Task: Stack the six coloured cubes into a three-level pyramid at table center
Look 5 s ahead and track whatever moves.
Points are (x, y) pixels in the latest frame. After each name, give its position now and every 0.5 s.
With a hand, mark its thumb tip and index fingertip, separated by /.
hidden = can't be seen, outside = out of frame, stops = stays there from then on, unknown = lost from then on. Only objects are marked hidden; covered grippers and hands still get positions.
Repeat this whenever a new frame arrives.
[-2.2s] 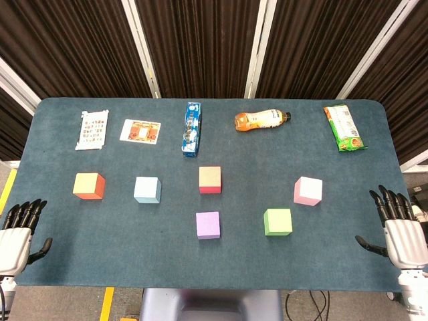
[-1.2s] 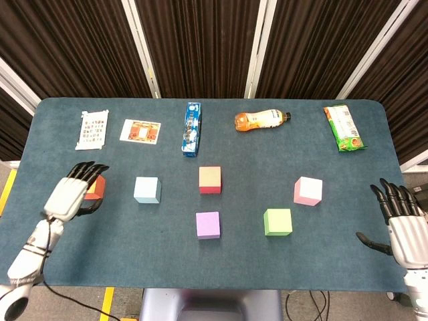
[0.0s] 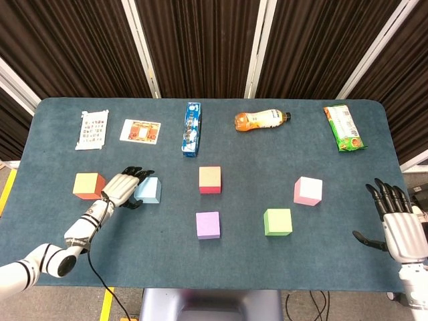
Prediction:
light blue cube: (148, 190) (162, 187) (174, 186) stops
red cube: (210, 180) (210, 180) (210, 180) (210, 180) (210, 180) (210, 180) (210, 180) (210, 181) (205, 185) (200, 188) (195, 187)
left robot hand: (141, 202)/(154, 172) (157, 197)/(167, 173) (170, 196)/(180, 171) (169, 198)/(181, 169) (144, 198)/(153, 167) (123, 201)/(130, 168) (119, 205)/(124, 172) (117, 205)/(121, 172) stops
right robot hand: (354, 232)/(366, 185) (357, 233)/(371, 186) (361, 234)/(376, 187) (359, 234)/(374, 187) (317, 223)/(320, 176) (264, 208)/(257, 164) (225, 197)/(218, 159) (212, 193)/(208, 163) (204, 195)/(203, 168) (198, 197)/(198, 171) (194, 197)/(194, 171)

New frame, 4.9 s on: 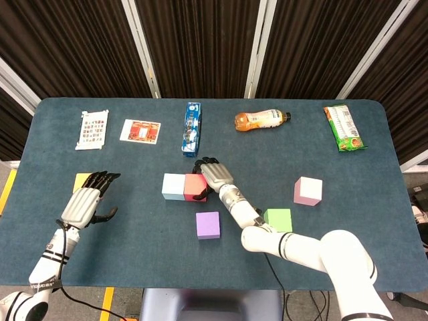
purple cube: (208, 225) (208, 225) (208, 225) (208, 225) (208, 225) (208, 225) (208, 226) (213, 218) (226, 198) (228, 181) (220, 184)
left robot hand: (116, 208)/(120, 175) (116, 209)/(120, 175) (115, 208)/(119, 175) (115, 208)/(119, 175) (115, 207)/(119, 174) (112, 208)/(116, 174) (108, 210)/(110, 175) (104, 211)/(106, 177) stops
right robot hand: (194, 197)/(194, 171) (194, 197)/(194, 171) (192, 196)/(192, 171) (192, 197)/(190, 166) (210, 203)/(203, 163) (234, 221)/(224, 180) (226, 241)/(216, 204) (220, 234)/(215, 202) (229, 211)/(229, 182) (230, 193)/(231, 166) (223, 194)/(223, 168)

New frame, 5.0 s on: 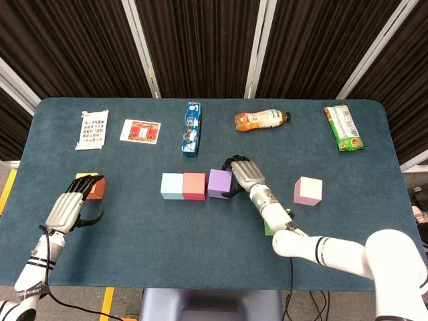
purple cube: (220, 184) (217, 185) (216, 186) (214, 186) (213, 187) stops
left robot hand: (102, 211)/(103, 177) (103, 211)/(104, 177) (104, 211)/(104, 177) (105, 210)/(105, 176) (103, 211)/(104, 178) (102, 212)/(103, 178) (103, 213)/(104, 178) (102, 212)/(103, 178) (102, 211)/(103, 177) (98, 208)/(100, 176) (94, 203)/(97, 172)
right robot hand: (223, 194)/(223, 168) (221, 195)/(221, 170) (218, 196)/(218, 171) (218, 196)/(217, 171) (217, 198)/(215, 172) (217, 199)/(213, 170) (222, 197)/(217, 163) (232, 186)/(230, 150) (224, 184)/(223, 150) (243, 183)/(241, 146) (277, 182)/(277, 138)

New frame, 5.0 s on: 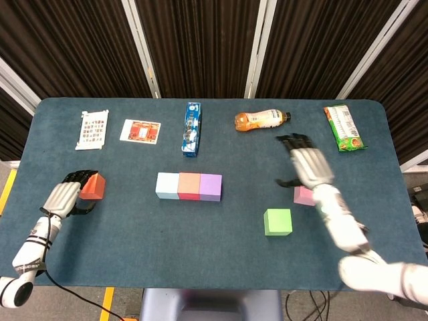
orange cube: (89, 186) (88, 183) (91, 184) (112, 177) (145, 170) (174, 172) (178, 178) stops
left robot hand: (94, 203)/(97, 172) (89, 200)/(92, 168) (88, 195)/(91, 167) (108, 187)/(112, 161) (141, 180)/(147, 153) (170, 183)/(178, 156) (175, 188)/(183, 162) stops
right robot hand: (277, 182)/(277, 138) (324, 197)/(334, 152) (327, 198)/(338, 154) (333, 201)/(346, 157) (342, 204)/(358, 160) (351, 207)/(368, 163) (352, 206)/(370, 163) stops

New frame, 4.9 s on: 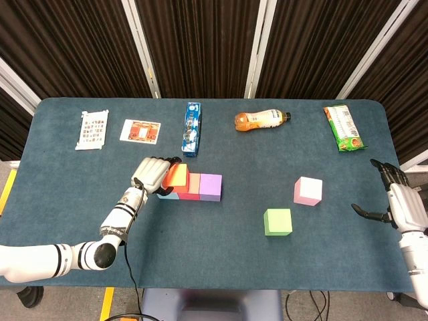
left robot hand: (173, 188)/(181, 160) (173, 189)/(182, 159) (173, 188)/(184, 160) (172, 192)/(185, 160) (153, 188)/(163, 153) (145, 190)/(152, 158) (152, 191)/(159, 160) (156, 190)/(164, 158) (143, 187)/(148, 154) (118, 192)/(120, 155) (104, 205)/(104, 168)
right robot hand: (352, 205)/(371, 160) (354, 205)/(374, 160) (355, 205)/(375, 160) (356, 205)/(376, 160) (357, 205)/(377, 160) (354, 205)/(374, 160) (356, 204)/(377, 160) (354, 204)/(375, 160) (338, 214)/(349, 170) (307, 230)/(304, 190) (284, 236)/(279, 203)

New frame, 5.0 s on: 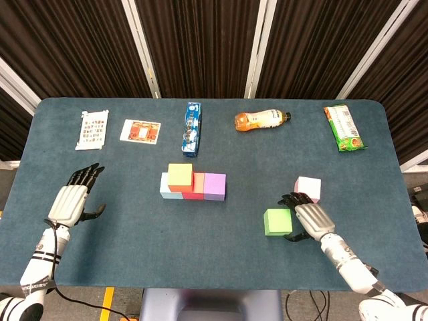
green cube: (278, 222) (281, 221) (275, 199) (239, 179) (220, 177) (212, 178) (209, 178) (207, 178) stops
left robot hand: (104, 205)/(104, 168) (104, 208)/(104, 171) (100, 207)/(99, 171) (95, 213)/(93, 175) (94, 215)/(92, 177) (95, 216)/(91, 178) stops
right robot hand: (284, 236)/(279, 203) (281, 233)/(280, 205) (276, 213)/(275, 183) (240, 191)/(237, 161) (220, 188)/(218, 160) (211, 189)/(210, 162) (209, 189)/(207, 161) (207, 189)/(206, 161) stops

